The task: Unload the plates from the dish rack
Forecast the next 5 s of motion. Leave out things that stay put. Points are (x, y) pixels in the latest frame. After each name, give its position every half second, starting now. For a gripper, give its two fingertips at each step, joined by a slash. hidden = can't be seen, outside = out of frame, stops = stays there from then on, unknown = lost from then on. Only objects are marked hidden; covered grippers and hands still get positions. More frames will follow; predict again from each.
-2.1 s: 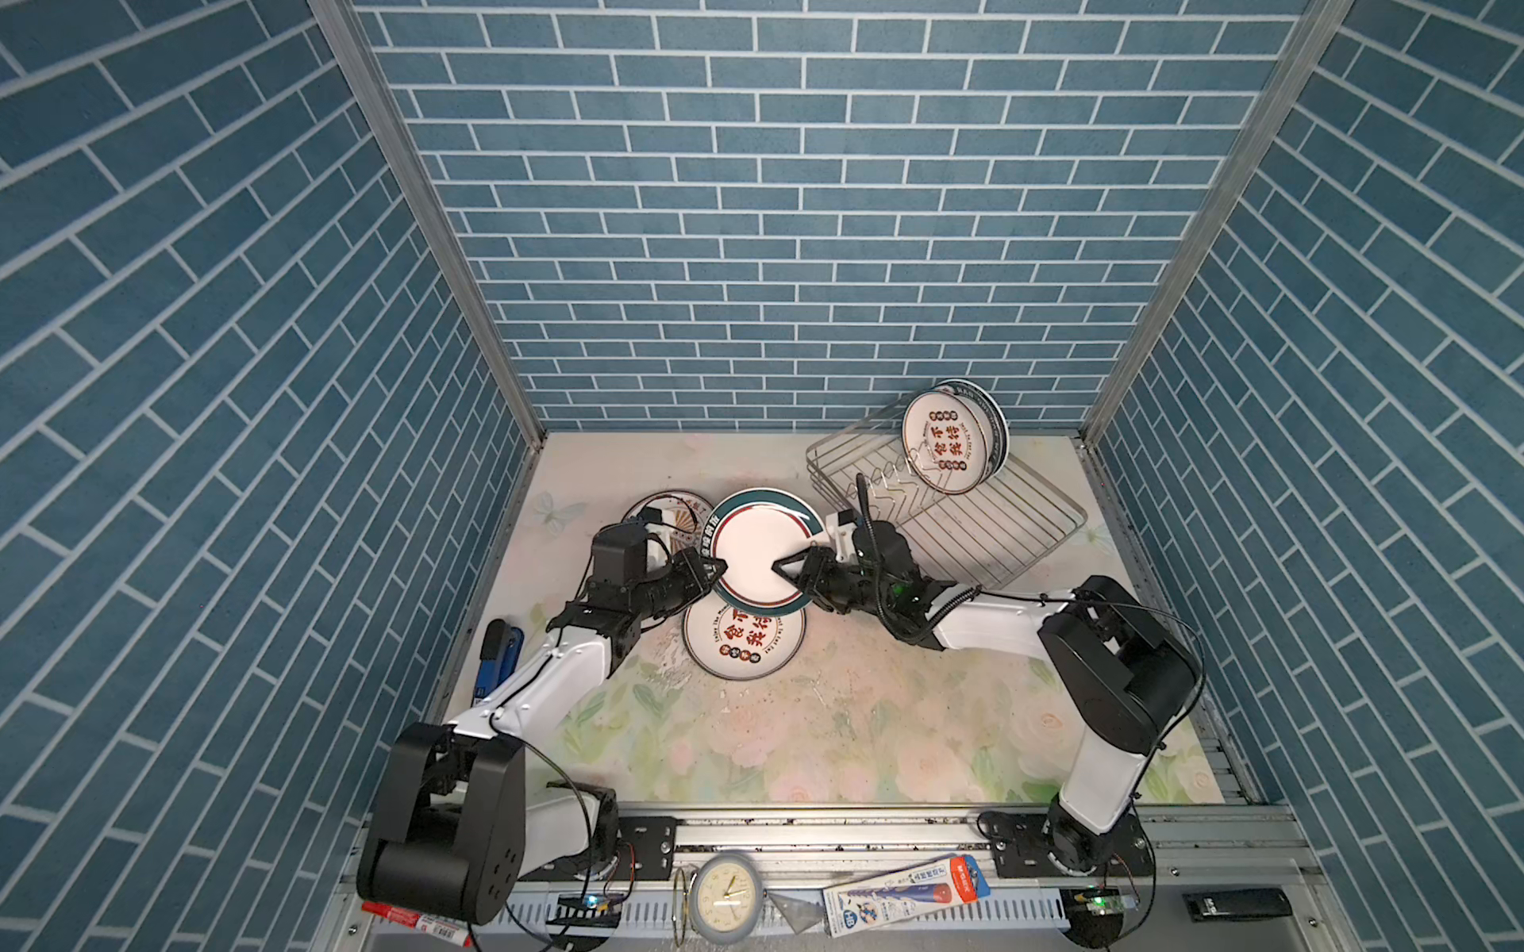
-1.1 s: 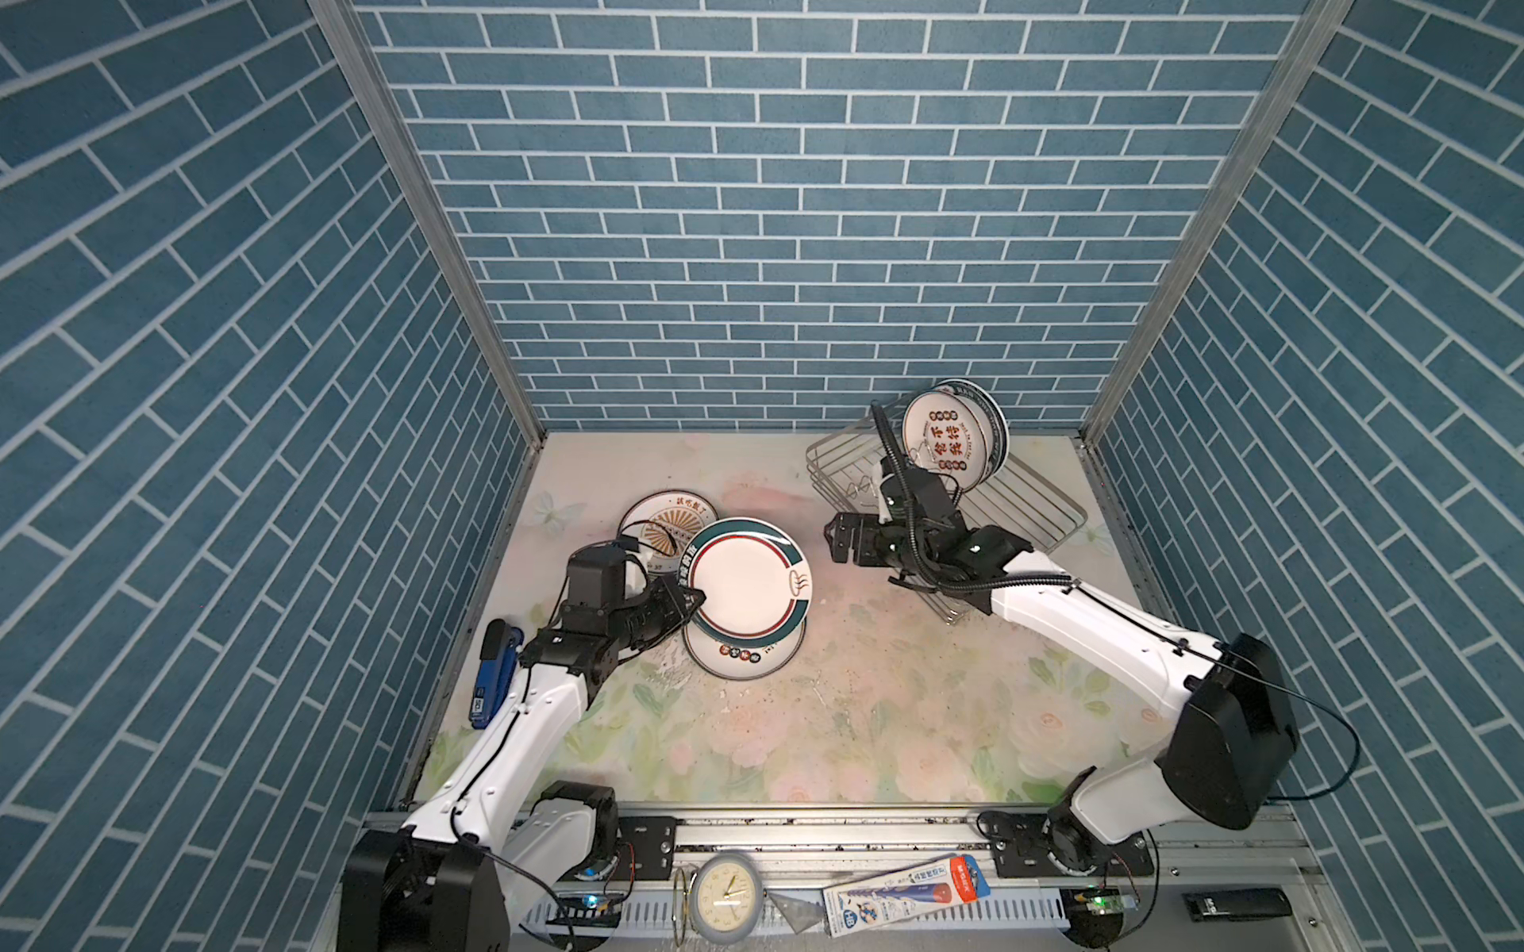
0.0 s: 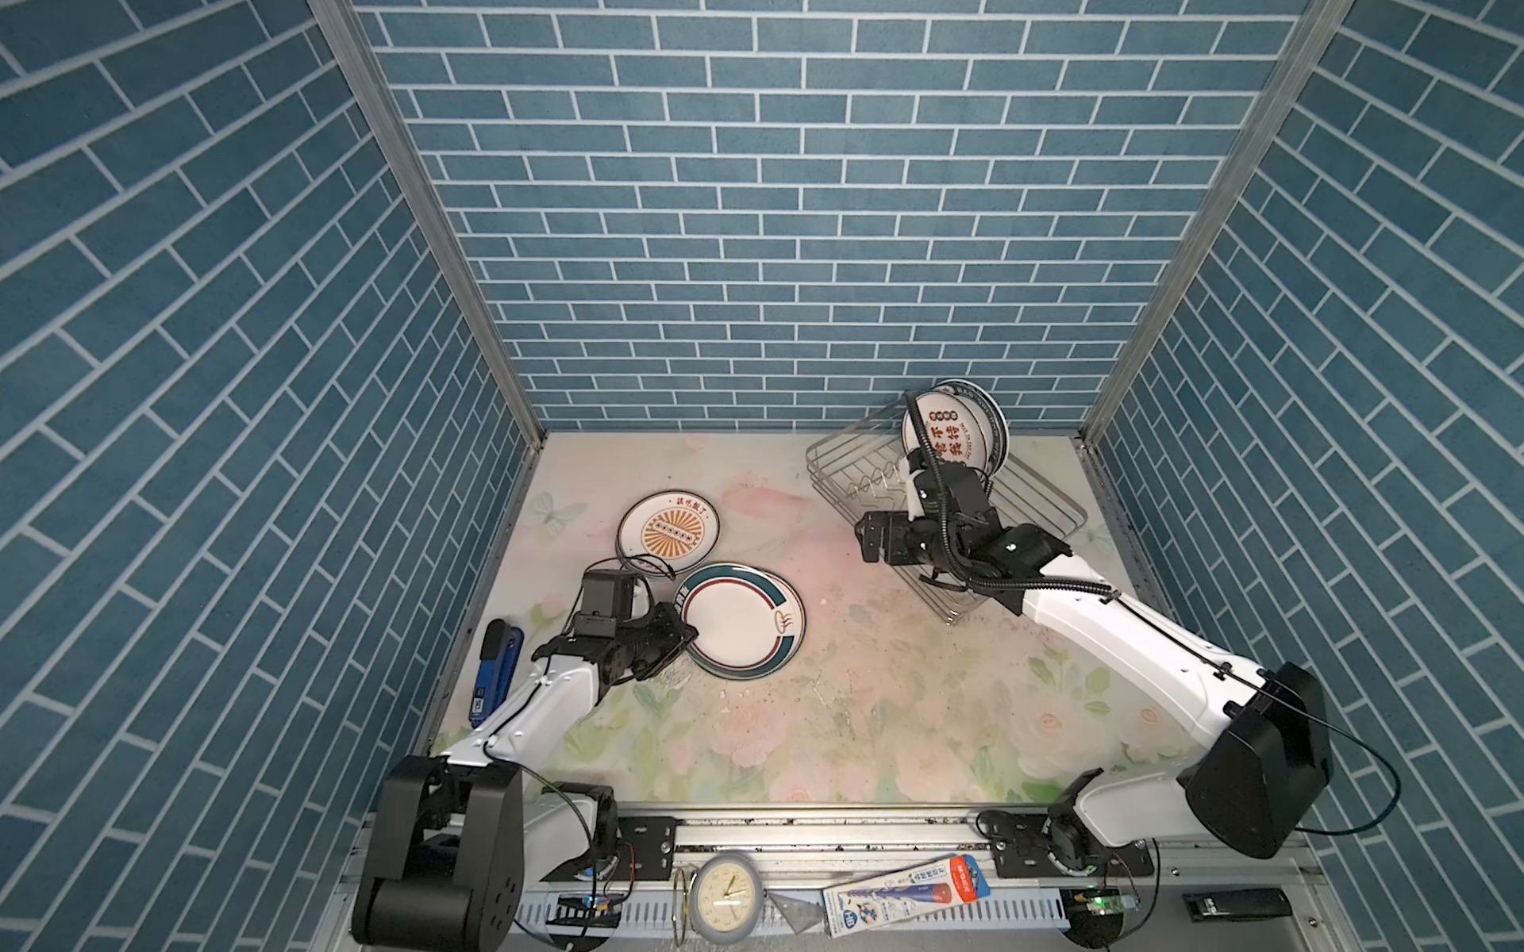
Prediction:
left gripper: (698, 631)/(691, 638) (700, 627)/(693, 635) (702, 624)/(695, 633) (701, 615)/(700, 630) (696, 600)/(700, 621) (689, 581)/(694, 606) (684, 571)/(692, 597) (679, 566)/(689, 592) stops
right gripper: (860, 521)/(864, 559) (861, 522)/(867, 560) (862, 524)/(869, 562) (866, 524)/(874, 562) (891, 503)/(897, 541) (932, 460)/(937, 496) (946, 439)/(951, 472) stops

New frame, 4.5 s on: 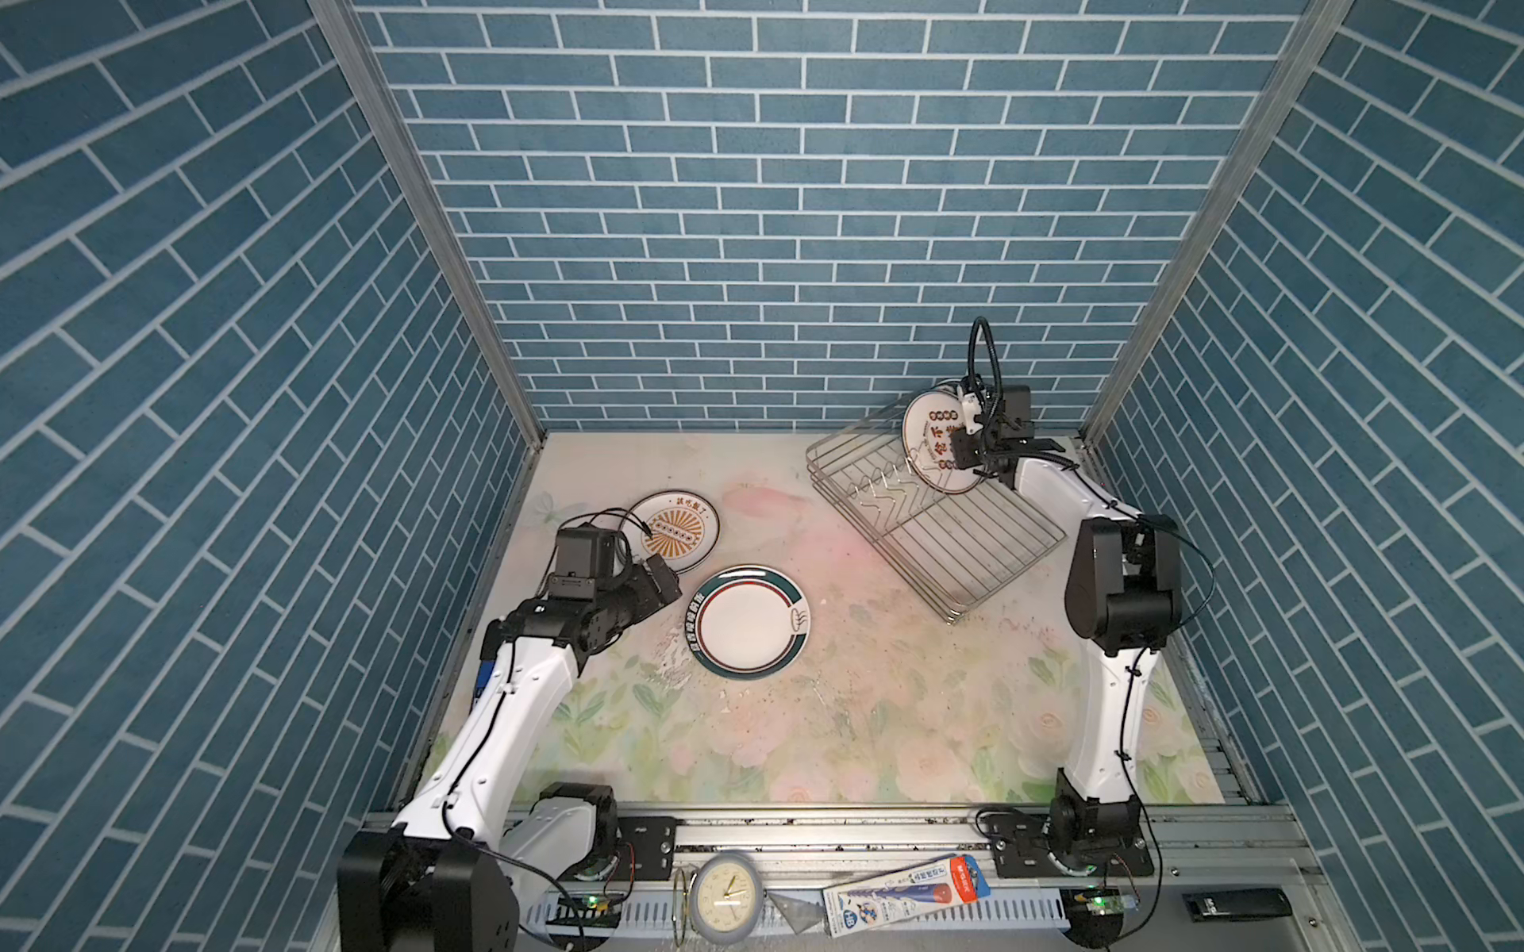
white plate with red characters: (945, 440) (944, 439) (943, 438) (941, 440) (946, 439) (955, 421) (960, 408) (888, 460) (829, 503) (789, 526) (768, 531)
left gripper: (667, 564)/(679, 590) (668, 565)/(680, 592) (670, 566)/(682, 593) (672, 566)/(684, 593) (674, 566)/(686, 593) (679, 565)/(691, 591) (684, 564)/(696, 589) (701, 558)/(710, 578) (716, 553)/(719, 571) (728, 554)/(724, 572) (731, 559)/(724, 574)
right gripper: (952, 433)/(957, 466) (951, 435)/(956, 465) (951, 439)/(956, 466) (953, 452)/(960, 474) (958, 452)/(965, 473) (974, 443)/(980, 466) (983, 439)/(988, 462) (909, 486)/(918, 502) (848, 527)/(861, 538) (808, 551)/(823, 560) (786, 557)/(800, 568)

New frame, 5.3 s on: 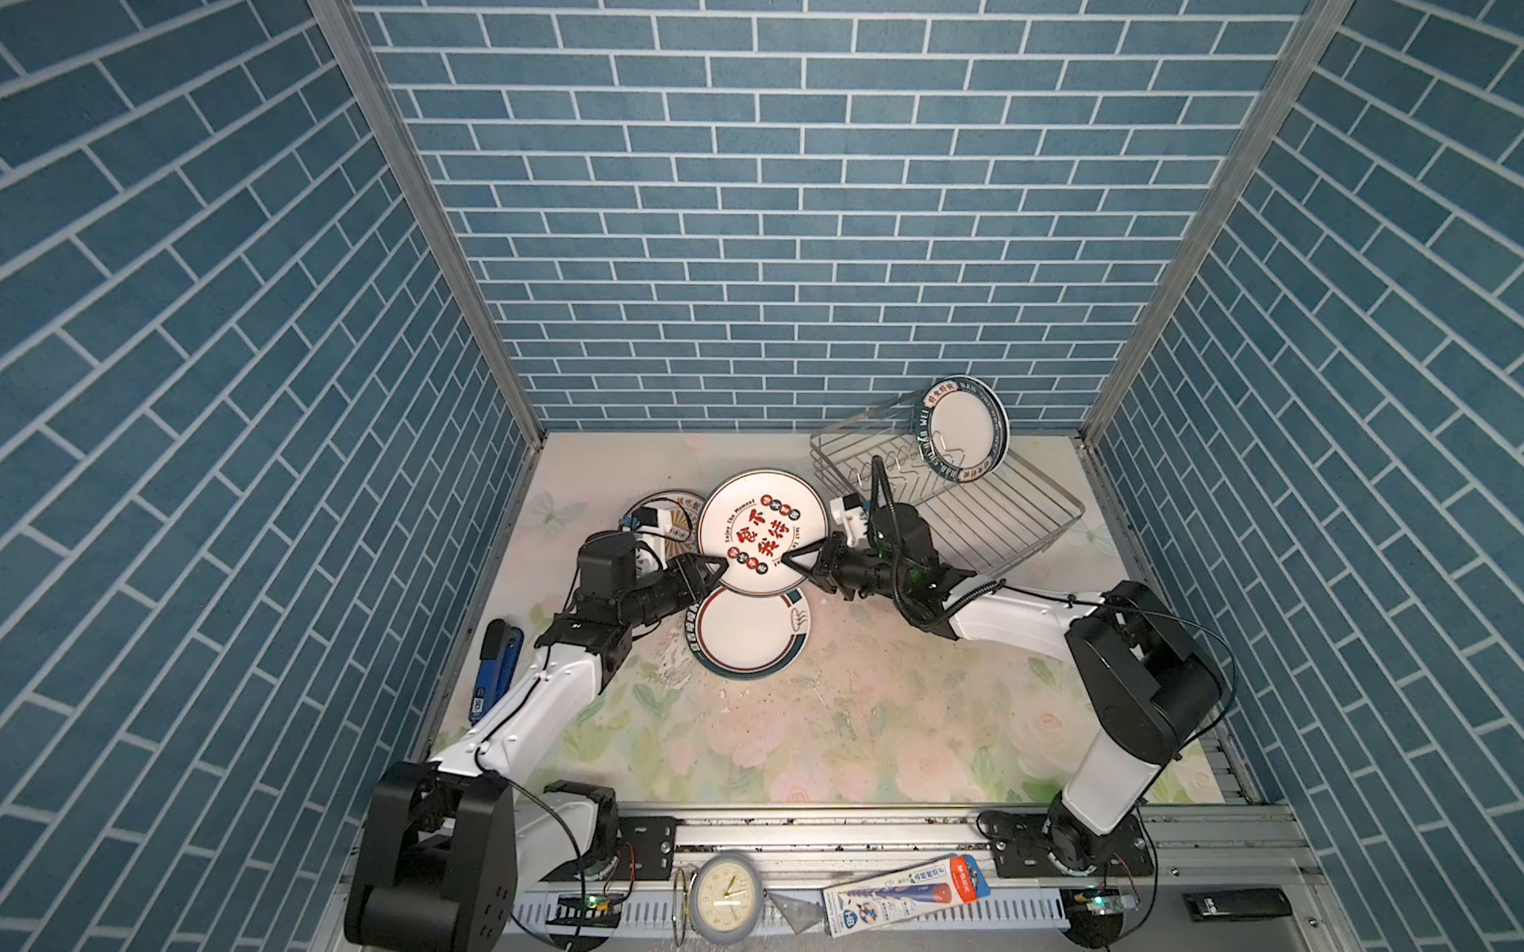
white plate with red characters: (764, 531) (758, 537) (759, 565) (755, 585) (755, 603) (757, 605) (755, 608) (755, 609) (757, 609) (753, 615) (746, 620)
left gripper: (729, 562)/(721, 574) (717, 566)/(710, 578) (718, 586)/(711, 598) (712, 603)/(705, 615) (712, 616)/(705, 626) stops
right gripper: (781, 557)/(795, 569) (771, 565)/(785, 575) (779, 576)/(795, 590) (844, 554)/(855, 587) (908, 542)/(915, 576) (909, 548)/(916, 579) (904, 555)/(913, 584) (903, 563)/(912, 592) (896, 575)/(908, 602) stops

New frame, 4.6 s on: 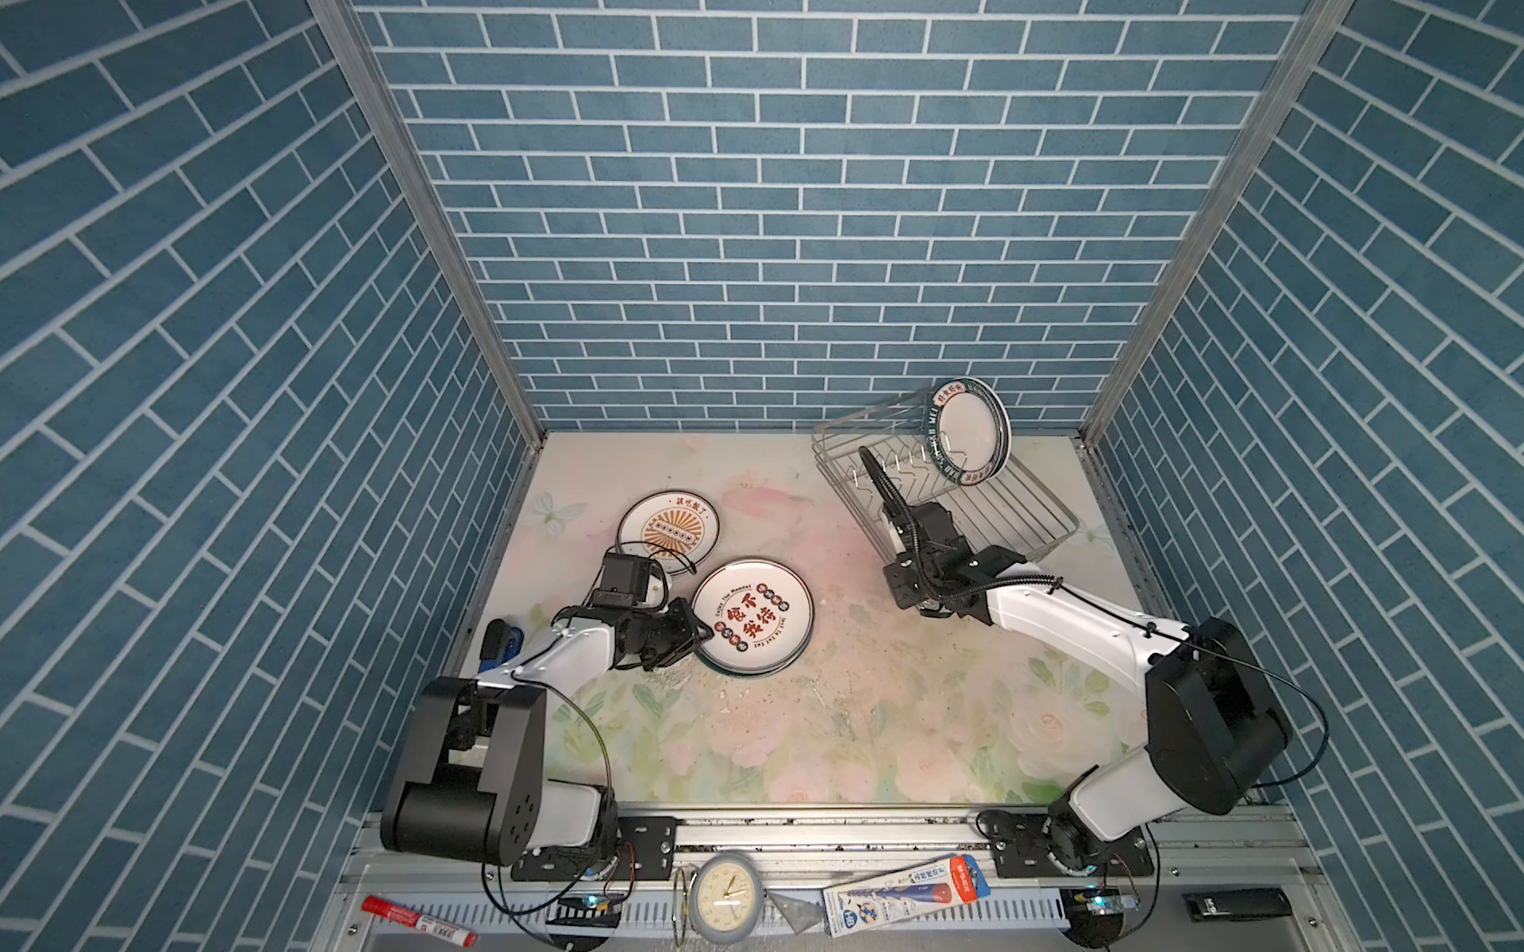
left gripper: (712, 628)/(702, 638) (706, 615)/(702, 630) (699, 601)/(702, 622) (693, 588)/(702, 614) (722, 577)/(729, 603) (776, 533)/(783, 564) (822, 512)/(829, 545) (819, 509)/(826, 543) (814, 509)/(822, 547) (805, 519)/(810, 557) (803, 519)/(807, 557)
right gripper: (888, 578)/(900, 605) (887, 578)/(899, 605) (887, 578)/(899, 605) (886, 578)/(898, 605) (881, 581)/(896, 609) (874, 593)/(886, 626) (895, 590)/(905, 628) (914, 559)/(922, 597) (955, 450)/(957, 490) (948, 443)/(950, 481) (948, 436)/(952, 474)

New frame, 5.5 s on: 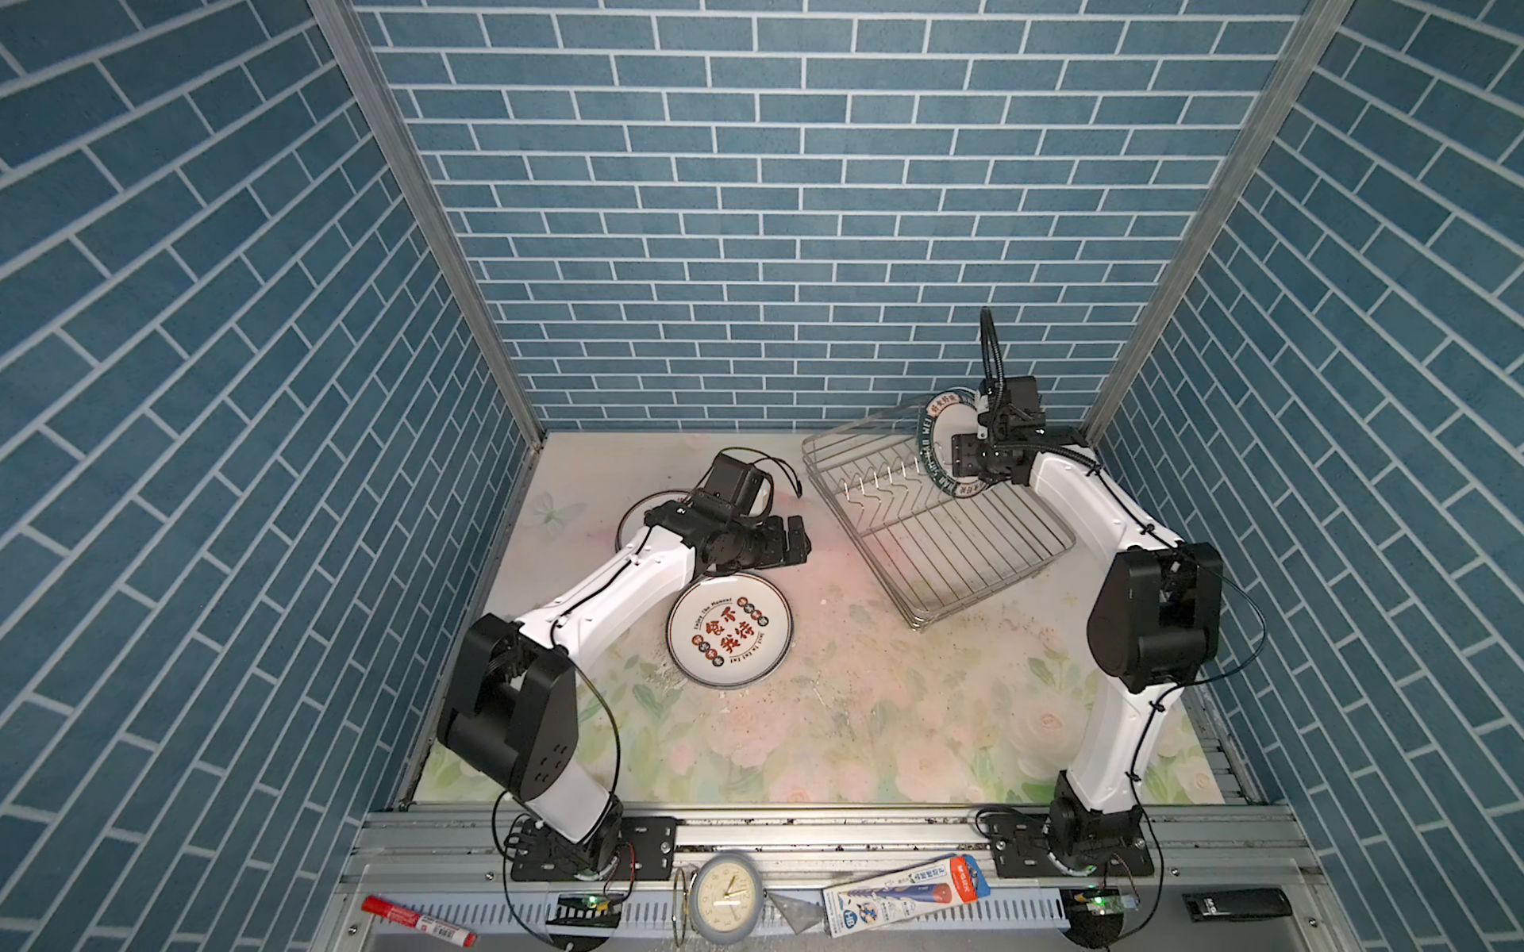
plate with lettered green rim: (962, 443) (962, 443) (960, 443) (960, 443) (958, 444) (957, 446) (955, 447) (969, 439) (986, 423) (952, 448) (847, 504)
left gripper: (803, 519)/(807, 557) (803, 519)/(807, 557) (803, 521)/(807, 559) (800, 524)/(805, 562) (800, 524)/(806, 562) (800, 525)/(806, 563) (800, 526)/(807, 564) (798, 525)/(804, 564) (782, 526)/(788, 567) (764, 535)/(770, 572) (772, 545)/(772, 572)
right gripper: (952, 438)/(955, 476) (960, 438)/(962, 476) (957, 445)/(960, 478) (960, 440)/(964, 474) (960, 447)/(964, 478) (960, 455)/(964, 482) (960, 462)/(964, 486) (980, 459)/(985, 483) (1001, 451)/(1006, 473) (963, 482)/(972, 499) (857, 535)/(869, 547)

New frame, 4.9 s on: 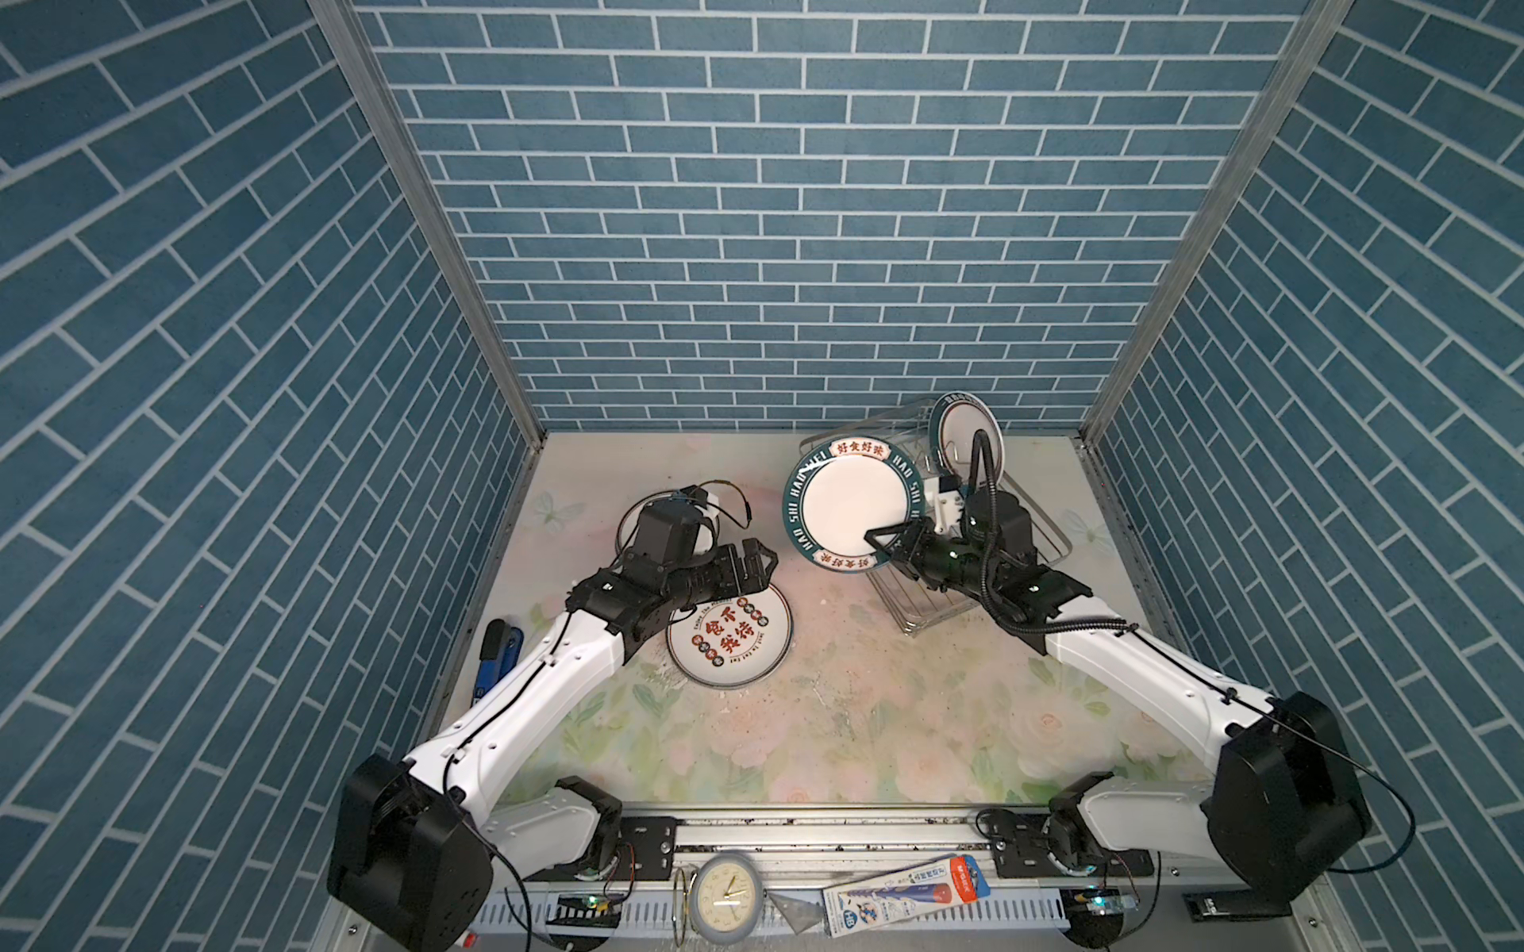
plate with lettered green rim: (855, 502) (814, 512) (793, 521) (790, 532) (770, 550) (729, 607) (724, 617) (725, 623) stops
left gripper: (769, 545)/(771, 574) (781, 543)/(776, 564) (769, 540)/(760, 559) (759, 546)/(749, 564) (733, 563)/(725, 579) (693, 621)/(686, 631) (690, 630)/(682, 640) (694, 636)/(686, 645) (697, 636)/(689, 647) (694, 613)/(695, 632) (691, 590)/(700, 616)
right gripper: (864, 533)/(876, 545) (826, 545)/(841, 557) (807, 550)/(822, 562) (803, 553)/(819, 566) (821, 548)/(835, 570) (881, 540)/(888, 578) (903, 542)/(908, 580) (917, 540)/(921, 579) (930, 537)/(932, 577) (938, 531)/(939, 572) (945, 526)/(945, 566)

